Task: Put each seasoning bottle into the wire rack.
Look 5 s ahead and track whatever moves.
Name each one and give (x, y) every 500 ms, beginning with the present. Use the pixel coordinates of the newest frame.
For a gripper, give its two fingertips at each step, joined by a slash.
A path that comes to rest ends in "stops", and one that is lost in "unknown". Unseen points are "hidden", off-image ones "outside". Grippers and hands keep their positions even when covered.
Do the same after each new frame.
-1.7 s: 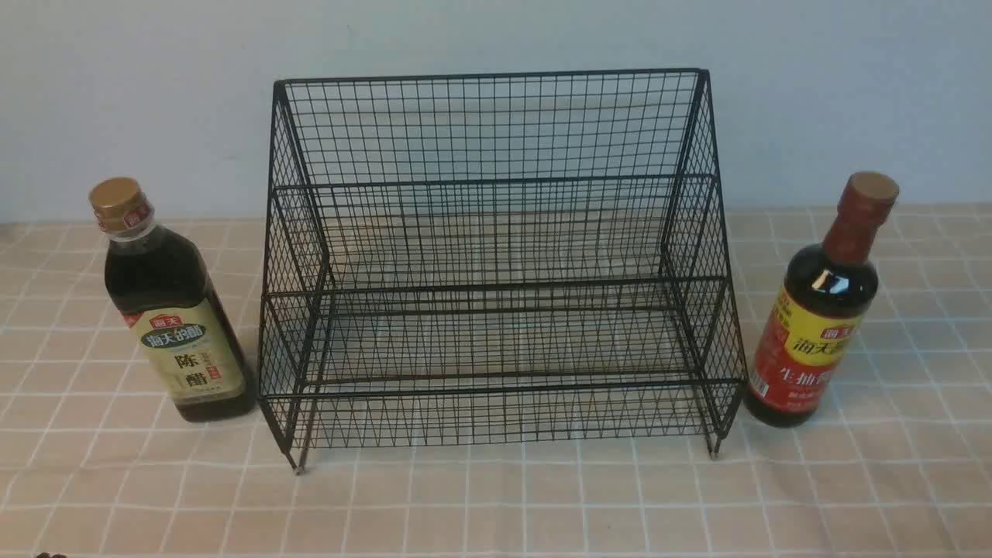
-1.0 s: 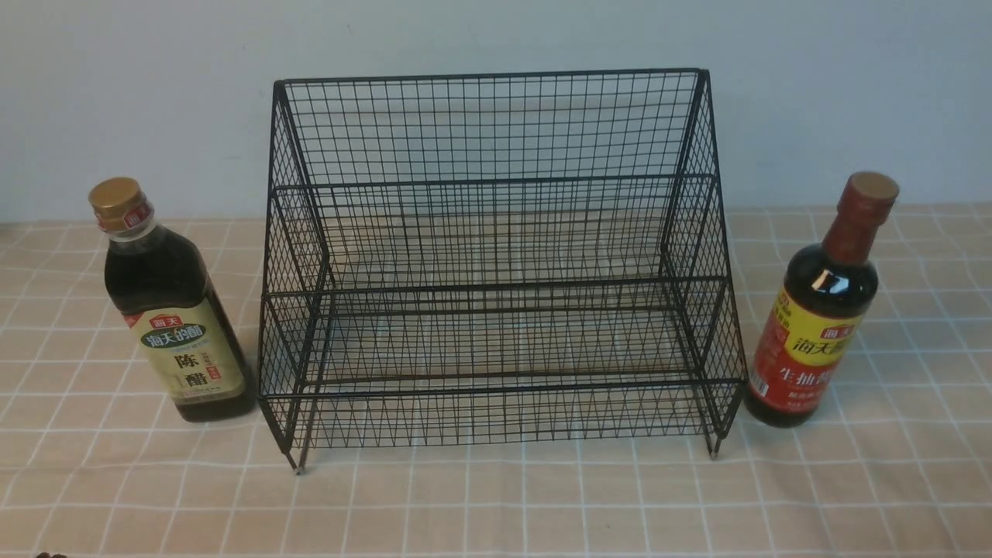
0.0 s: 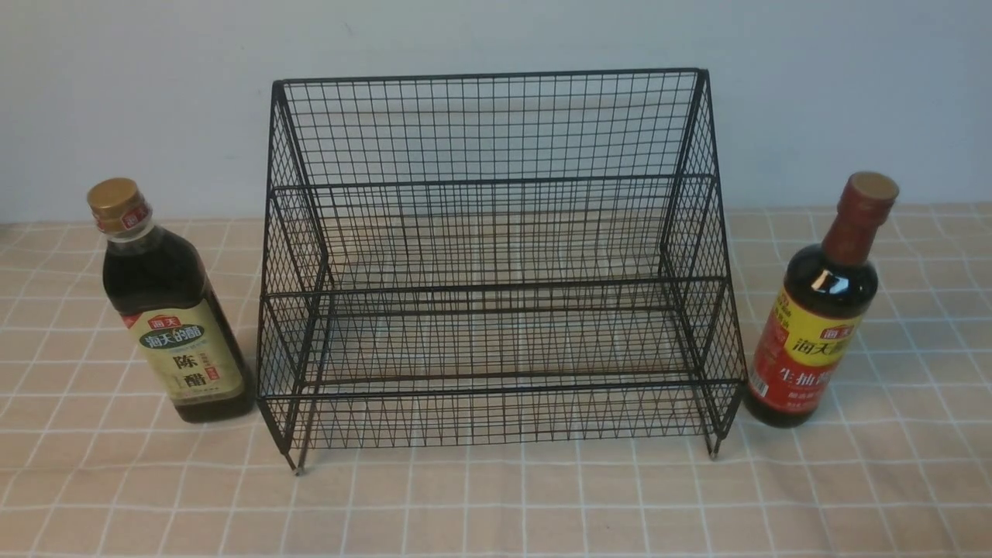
dark vinegar bottle with beige label: (174, 307) (174, 307) (174, 307) (174, 307) (94, 237) (87, 153) (226, 110) (325, 145) (360, 216) (374, 247) (375, 248)
left gripper: outside outside (56, 152)/(161, 143) (83, 179)/(166, 169) (30, 91)/(99, 74) outside outside outside (344, 108)/(406, 121) (316, 88)/(386, 102) (90, 37)/(194, 84)

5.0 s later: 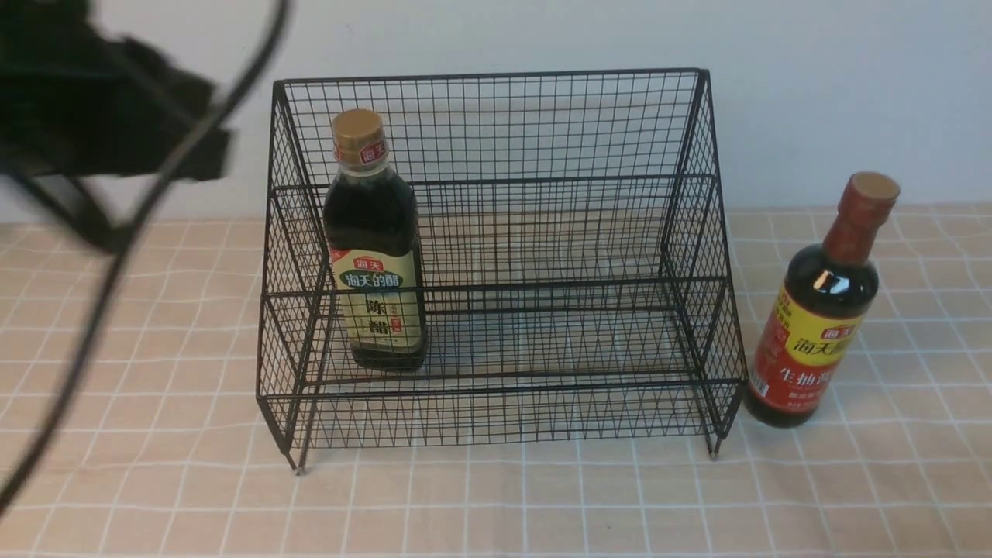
left gripper: (90, 37)/(194, 84) outside outside outside (40, 556)/(56, 556) stops
right gripper: outside outside outside outside outside outside outside outside outside (953, 189)/(990, 174) (859, 161)/(950, 143)

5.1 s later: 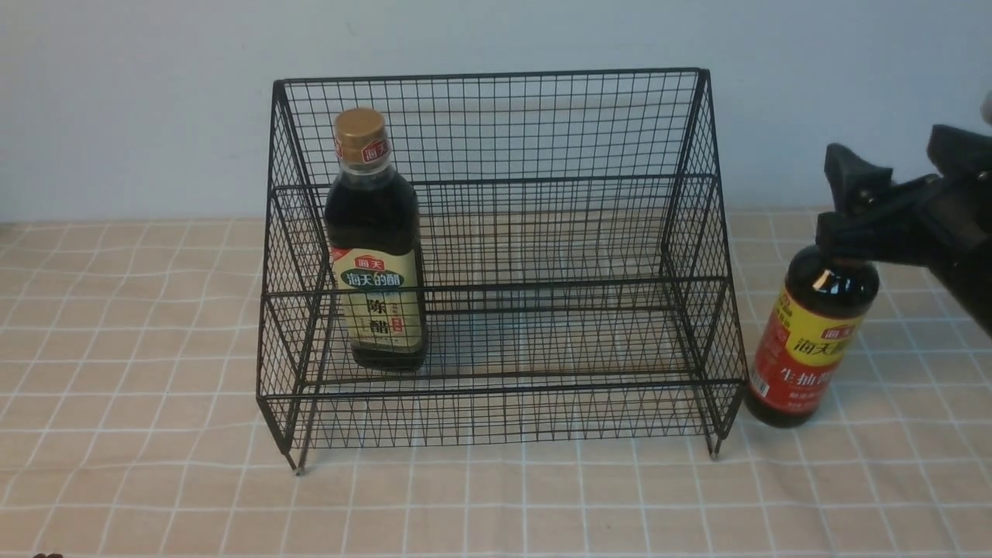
soy sauce bottle with red and yellow label: (821, 307) (837, 223) (853, 139) (828, 78) (671, 121) (628, 188) (598, 234) stops
right gripper: (835, 153)/(939, 135) outside outside outside (645, 12)/(715, 9) (602, 73)/(668, 56) (571, 130)/(640, 105) (573, 137)/(659, 92) (653, 139)/(722, 90) outside outside

